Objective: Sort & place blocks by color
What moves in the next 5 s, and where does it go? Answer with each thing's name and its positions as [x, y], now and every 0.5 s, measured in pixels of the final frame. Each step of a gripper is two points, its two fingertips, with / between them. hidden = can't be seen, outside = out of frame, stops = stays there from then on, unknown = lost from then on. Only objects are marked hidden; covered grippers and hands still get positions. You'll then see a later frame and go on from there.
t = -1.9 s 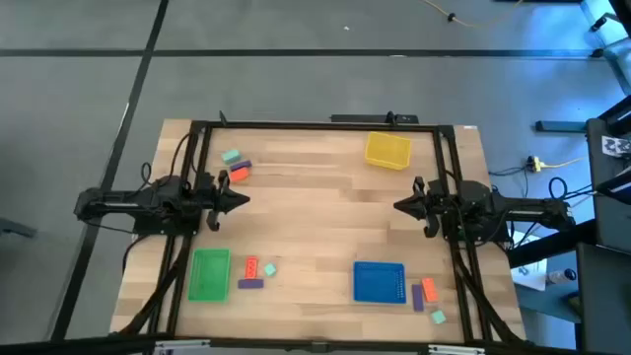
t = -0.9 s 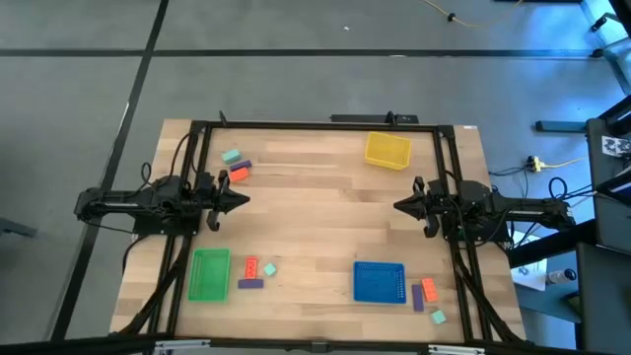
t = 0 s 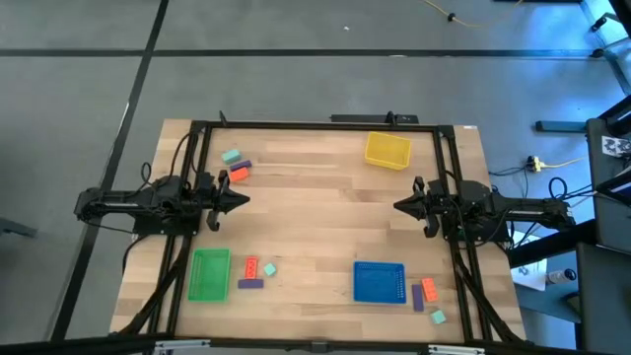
robot's left gripper: [250, 200]/[250, 200] [250, 200]/[250, 200] [250, 200]/[250, 200] [250, 200]/[250, 200] [250, 200]/[250, 200] [250, 200]/[250, 200] [250, 200]/[250, 200] [247, 187]/[247, 187] [256, 174]/[256, 174] [259, 166]/[259, 166] [259, 166]/[259, 166]
robot's right gripper: [394, 207]/[394, 206] [394, 207]/[394, 206] [394, 207]/[394, 206] [397, 202]/[396, 201] [435, 167]/[434, 166] [393, 171]/[393, 170] [388, 173]/[387, 172] [387, 174]/[387, 172] [387, 173]/[387, 172] [390, 170]/[390, 168] [386, 161]/[384, 154]

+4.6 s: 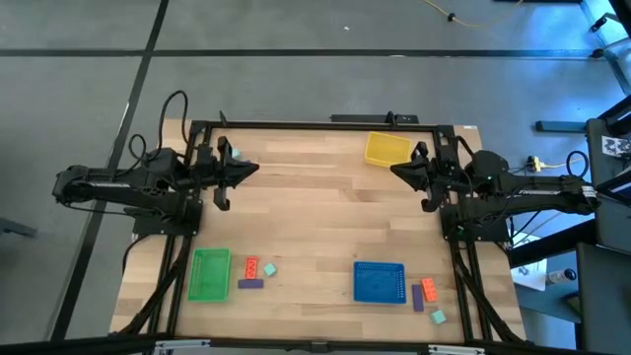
red building brick: [429, 289] [429, 289] [429, 289] [429, 289] [429, 289] [429, 289] [429, 289] [429, 289] [430, 287] [424, 274] [381, 242]
robot's right gripper: [391, 168]/[391, 167] [379, 163]/[378, 153] [390, 221]/[394, 216] [422, 274]/[434, 271] [424, 281]/[437, 278] [421, 283]/[434, 279] [420, 284]/[433, 279] [421, 283]/[433, 280] [423, 282]/[432, 280] [420, 269]/[427, 266] [382, 237]/[385, 232]

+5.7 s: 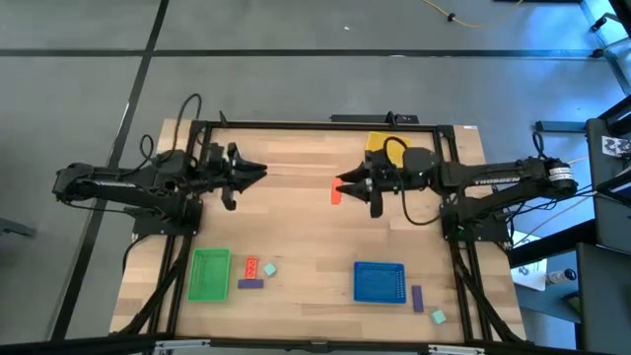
red building brick: [336, 191] [336, 189] [346, 169] [372, 139] [393, 144] [395, 151] [394, 154] [392, 156] [392, 156] hidden hidden
robot's left gripper: [269, 168]/[269, 174] [277, 173]/[277, 184] [279, 172]/[279, 182] [286, 158]/[286, 172] stops
robot's right gripper: [337, 188]/[337, 180] [337, 186]/[337, 178] [339, 170]/[340, 163] [375, 131]/[382, 126] [391, 141]/[398, 139] [392, 145]/[399, 145] [388, 150]/[398, 151] [382, 144]/[391, 140] [368, 159]/[367, 150] [369, 176]/[367, 166] [368, 171]/[368, 171]

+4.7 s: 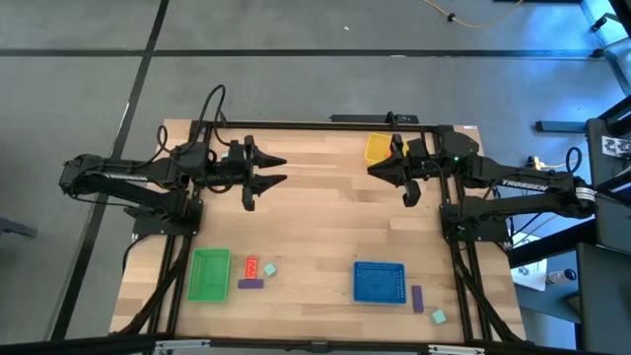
red building brick: hidden [239, 175] [239, 175] [239, 175] [239, 175] [239, 175] [239, 174] [257, 168] [289, 159] [296, 169] [304, 177]
robot's left gripper: [287, 162]/[287, 176] [287, 164]/[288, 176] [237, 167]/[246, 175] [229, 170]/[237, 181] [230, 173]/[238, 184] [233, 173]/[240, 185] [234, 176]/[237, 181] [248, 167]/[252, 172] [290, 161]/[293, 168] [302, 176]/[303, 184] [302, 177]/[303, 184]
robot's right gripper: [368, 172]/[368, 170] [368, 171]/[368, 171] [368, 171]/[368, 171] [368, 171]/[368, 171] [368, 170]/[368, 170] [368, 170]/[368, 170] [368, 170]/[368, 170] [368, 170]/[368, 170] [368, 172]/[368, 172] [367, 171]/[367, 170] [354, 176]/[351, 164]

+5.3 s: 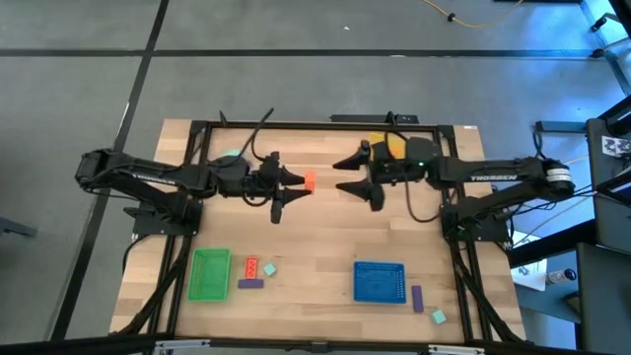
red building brick: [310, 181] [314, 181] [319, 181] [322, 181] [327, 183] [345, 183] [364, 180] [363, 177] [372, 158] [385, 146] [386, 151]
robot's left gripper: [311, 184]/[312, 192] [316, 183]/[317, 191] [323, 182]/[324, 190] [323, 182]/[324, 189] [321, 178]/[323, 191] [289, 163]/[291, 177] [265, 157]/[264, 173] stops
robot's right gripper: [334, 185]/[332, 166] [321, 186]/[321, 169] [321, 187]/[321, 170] [321, 183]/[321, 173] [321, 184]/[321, 175] [351, 185]/[350, 176] [363, 182]/[362, 173] [363, 176]/[362, 168] [371, 142]/[377, 137] [380, 141]/[387, 139] [376, 150]/[384, 149]

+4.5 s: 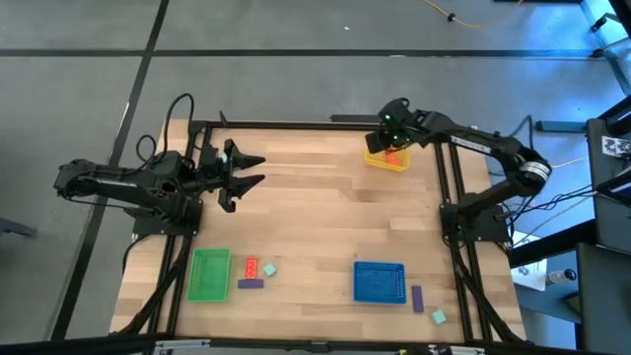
red building brick: [387, 147] [385, 151] [383, 155] [382, 159] [381, 159] [381, 159] hidden hidden hidden [381, 159] [381, 159]
robot's right gripper: [379, 142]/[387, 140] [377, 151]/[384, 150] [376, 156]/[384, 155] [375, 156]/[384, 155] [373, 156]/[386, 155] [373, 148]/[388, 142] [358, 154]/[368, 143] [356, 185]/[353, 166] [365, 193]/[360, 177] [383, 181]/[383, 181] [383, 181]/[383, 181]

